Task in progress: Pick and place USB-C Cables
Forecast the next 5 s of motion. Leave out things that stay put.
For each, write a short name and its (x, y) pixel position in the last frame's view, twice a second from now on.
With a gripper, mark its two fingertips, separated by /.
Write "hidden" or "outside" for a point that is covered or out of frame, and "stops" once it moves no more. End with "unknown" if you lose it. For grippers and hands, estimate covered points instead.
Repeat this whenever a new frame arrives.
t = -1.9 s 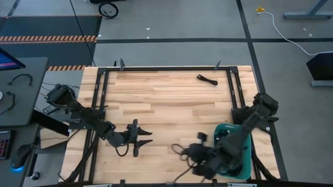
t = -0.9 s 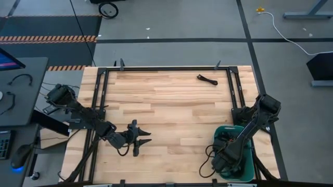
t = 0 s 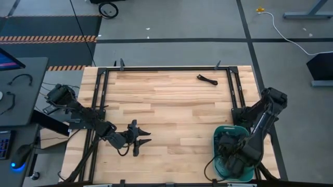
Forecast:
robot's right gripper: (231, 148)/(231, 147) (229, 155)/(229, 155) (203, 112)/(204, 112) (203, 81)/(207, 77) (204, 79)/(209, 75) (197, 75)/(201, 71) (197, 76)/(199, 71) (200, 80)/(200, 75) (195, 82)/(195, 81) (184, 88)/(184, 88) (195, 93)/(195, 93)

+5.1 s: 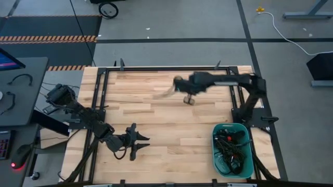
black bundled USB-C cable: hidden hidden (197, 83) (187, 93) (181, 99) hidden hidden hidden hidden hidden (229, 151)
robot's right gripper: (192, 89)/(192, 89) (191, 82)/(194, 77) (186, 89)/(188, 85) (180, 96)/(180, 96) (170, 105)/(170, 105) (193, 145)/(193, 145) (219, 133)/(219, 133) (222, 138)/(223, 136) (213, 141)/(215, 136) (190, 166)/(190, 166) (193, 119)/(193, 119)

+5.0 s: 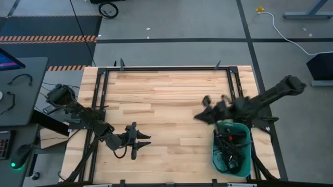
robot's left gripper: (151, 138)/(151, 142) (151, 138)/(151, 142) (151, 136)/(152, 140) (152, 135)/(152, 139) (151, 129)/(151, 130) (134, 107)/(134, 107) (126, 114)/(126, 114) (131, 102)/(131, 103) stops
robot's right gripper: (193, 119)/(193, 119) (207, 111)/(206, 111) (210, 102)/(210, 102) (207, 101)/(207, 100) stops

